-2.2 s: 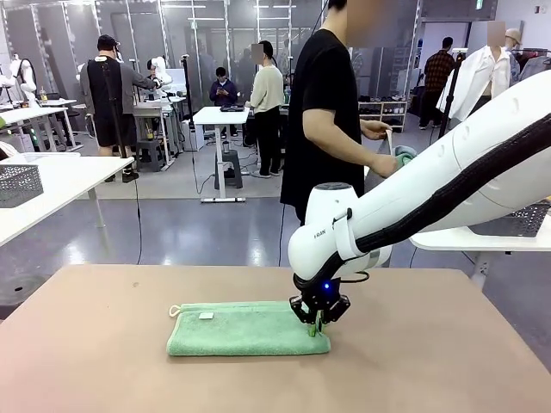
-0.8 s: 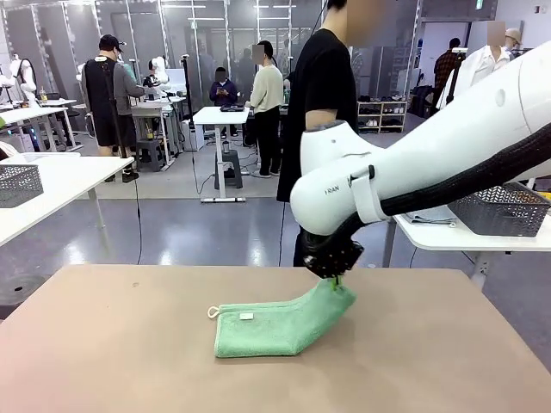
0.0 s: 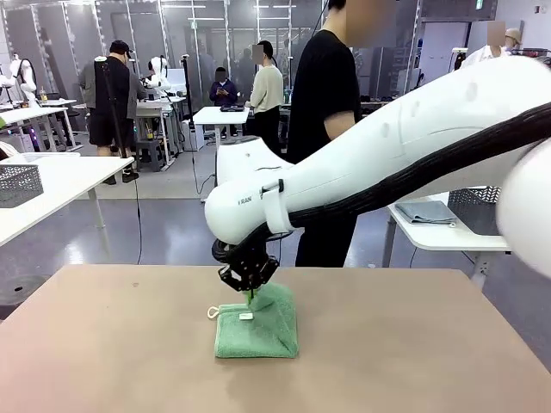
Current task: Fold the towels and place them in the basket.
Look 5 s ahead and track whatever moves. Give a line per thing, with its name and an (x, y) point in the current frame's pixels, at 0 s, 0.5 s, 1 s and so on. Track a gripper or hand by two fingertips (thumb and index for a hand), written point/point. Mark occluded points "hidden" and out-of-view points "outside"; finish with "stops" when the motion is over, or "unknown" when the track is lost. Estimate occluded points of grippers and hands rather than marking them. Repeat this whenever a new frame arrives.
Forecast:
robot's right gripper: (253, 299)/(251, 299) (247, 306)/(224, 311) (248, 303)/(218, 308) (250, 294)/(212, 299) (250, 296)/(212, 301) (250, 296)/(212, 301) (250, 296)/(212, 301) (246, 273)/(204, 276) (290, 290)/(247, 284) (308, 318)/(268, 305) (319, 324)/(285, 306)

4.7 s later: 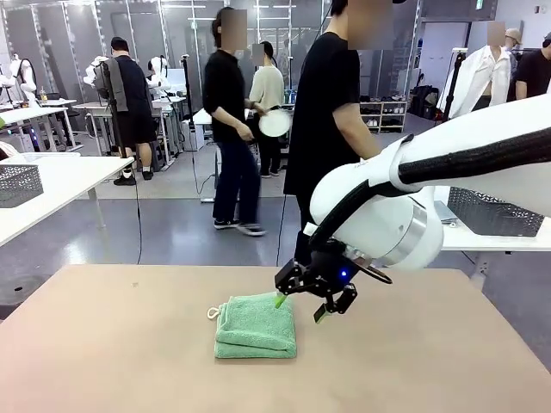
green towel: (256, 326) (256, 326) (256, 326) (256, 326) (255, 326) (255, 326) (254, 326) (253, 326) (289, 322) (376, 323) (440, 330)
hand on the left: outside outside outside outside outside (389, 216)/(386, 226) (384, 219)/(379, 229) (379, 221)/(375, 231) outside (361, 236)/(349, 241) (359, 212)/(347, 217)
hand on the right: outside outside outside outside outside outside outside outside outside (366, 160)/(369, 156) (382, 152)/(388, 149)
robot's right gripper: (314, 321)/(276, 306) (319, 329)/(287, 310) (306, 333)/(277, 315) (301, 335)/(272, 315) (280, 329)/(279, 328) (282, 331)/(275, 327) (278, 330)/(276, 329) (278, 330)/(276, 328) (307, 315)/(305, 313) (403, 312)/(401, 311) (471, 321)/(465, 320)

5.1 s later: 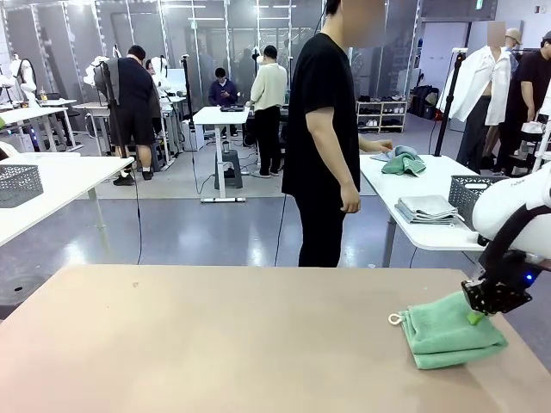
green towel: (403, 164) (405, 164) (405, 161) (367, 175) (241, 206) (229, 215) (237, 247) (237, 264) (231, 270) (224, 274) (239, 344)
hand on the left: (358, 206)/(346, 211) (338, 206)/(326, 208) (347, 194)/(337, 199) (299, 200)/(294, 206) (260, 176)/(256, 183) (218, 182)/(215, 188) (209, 213)/(207, 218) (198, 226)/(194, 232) (176, 205)/(171, 216) (152, 176)/(146, 194) (192, 284)/(192, 298)
hand on the right: (386, 151)/(393, 147) (386, 168)/(392, 163) (384, 157)/(390, 152) (356, 155)/(364, 157) (261, 172)/(265, 181) (246, 196)/(252, 203) (268, 221)/(273, 227) (274, 229)/(279, 238) (285, 204)/(292, 216) (299, 171)/(307, 187) (304, 290)/(312, 300)
robot's right gripper: (482, 322)/(467, 320) (491, 316)/(468, 314) (500, 298)/(459, 298) (500, 298)/(459, 297) (500, 298)/(459, 297) (498, 293)/(457, 293) (505, 206)/(465, 210) (521, 133)/(480, 141) (543, 123)/(500, 133) (538, 127)/(496, 137) (538, 126)/(496, 136)

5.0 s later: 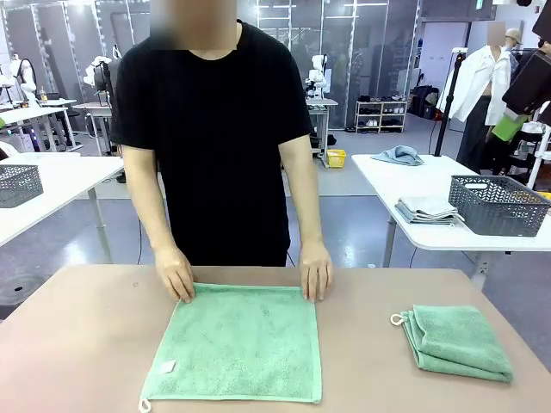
blue-grey towel: (398, 156) (398, 156) (398, 156) (398, 156) (398, 156) hidden hidden hidden hidden (390, 154) (386, 160)
hand on the left: (192, 284)/(192, 298) (204, 262)/(201, 274) (250, 239)/(249, 250) (289, 220)/(288, 231) (327, 215)/(320, 223) (339, 219)/(331, 227) (342, 216)/(336, 224) (345, 213)/(340, 221) outside outside (398, 133)/(400, 140)
hand on the right: (304, 290)/(312, 300) (318, 252)/(334, 264) (301, 222)/(312, 229) (300, 214)/(307, 223) outside outside outside (368, 158)/(374, 157) (376, 148)/(382, 144) (384, 137)/(391, 132) (391, 130)/(399, 128)
robot's left gripper: outside outside outside outside (8, 184)/outside (55, 280)/(43, 237) (91, 320)/(83, 271) (98, 322)/(91, 274) (107, 333)/(105, 286) (135, 343)/(140, 299) (144, 367)/(153, 325)
robot's right gripper: (538, 126)/(496, 136) (538, 126)/(496, 136) (538, 126)/(497, 136) (538, 126)/(497, 137) (455, 159)/(430, 182) (382, 242)/(369, 278) (371, 313)/(366, 357) (369, 318)/(365, 363) (360, 340)/(356, 386) (344, 369)/outside (330, 375)/outside

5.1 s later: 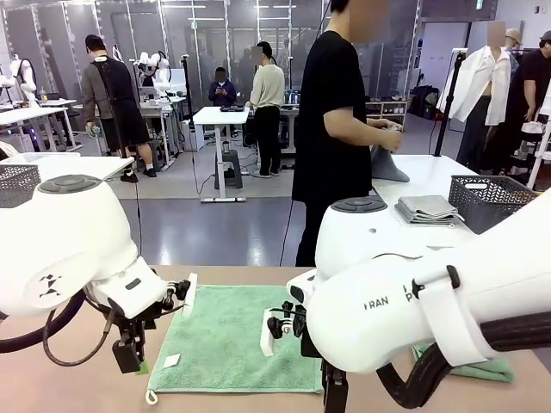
blue-grey towel: (385, 161) (381, 158) (381, 155) (385, 159) (393, 162) (428, 148) (448, 153) (428, 183) (423, 185) stops
hand on the left: (398, 133)/(400, 140) (396, 125)/(400, 130) (394, 136)/(394, 144) (405, 154)/(402, 163) (422, 149)/(422, 156) (446, 125)/(449, 131) (449, 136)/(449, 144) (420, 184)/(415, 193) (412, 188)/(405, 197) outside outside
hand on the right: (393, 128)/(401, 127) (388, 120)/(397, 118) (392, 117)/(401, 114) (394, 122)/(404, 118) (397, 127)/(406, 123) (412, 117)/(420, 113) (426, 106)/(433, 101) outside outside outside outside
robot's left gripper: (143, 370)/(152, 328) (146, 385)/(157, 343) (148, 398)/(159, 356) (148, 406)/(158, 364) (146, 409)/(156, 367) (154, 398)/(155, 390) (154, 399)/(158, 384) (158, 390)/(159, 386) (170, 364)/(170, 361) (163, 342)/(164, 338) (162, 341)/(163, 337)
robot's right gripper: (328, 376)/outside (327, 373)/outside (322, 369)/(326, 411) (318, 371)/outside (317, 372)/outside (316, 385)/(317, 405) (315, 388)/(315, 390) (315, 385)/(315, 387) (316, 372)/(316, 375) (321, 351)/(321, 355) (321, 352)/(321, 355)

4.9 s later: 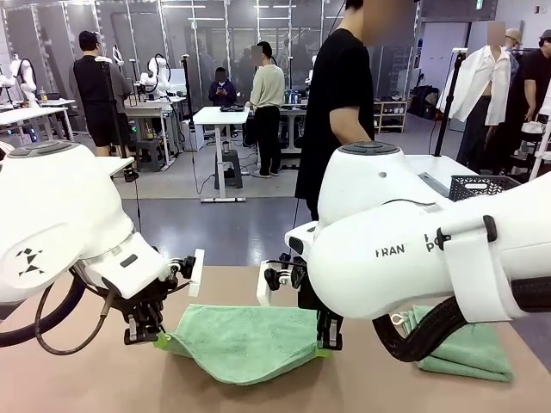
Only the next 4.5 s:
blue-grey towel: (423, 185) (422, 183) hidden hidden hidden hidden (396, 161) hidden hidden hidden
hand on the right: outside (404, 157)/(410, 156) outside outside (394, 158)/(401, 157) (388, 160)/(397, 156) (387, 145)/(396, 140) (396, 152)/(405, 149) outside outside
robot's left gripper: (163, 341)/(163, 338) (173, 321)/(174, 318) (184, 302)/(184, 300) (183, 297)/(183, 295) (185, 300)/(185, 298) (183, 304)/(185, 294) (184, 305)/(187, 289) (186, 298)/(191, 273) (186, 298)/(190, 273) (181, 294)/(181, 269)
robot's right gripper: (321, 352)/(321, 355) (322, 345)/(322, 347) (318, 321)/(318, 323) (318, 316)/(318, 317) (316, 310)/(315, 312) (317, 310)/(317, 313) (317, 295)/(317, 316) (318, 283)/(318, 308) (316, 281)/(316, 307) (321, 278)/(315, 304)

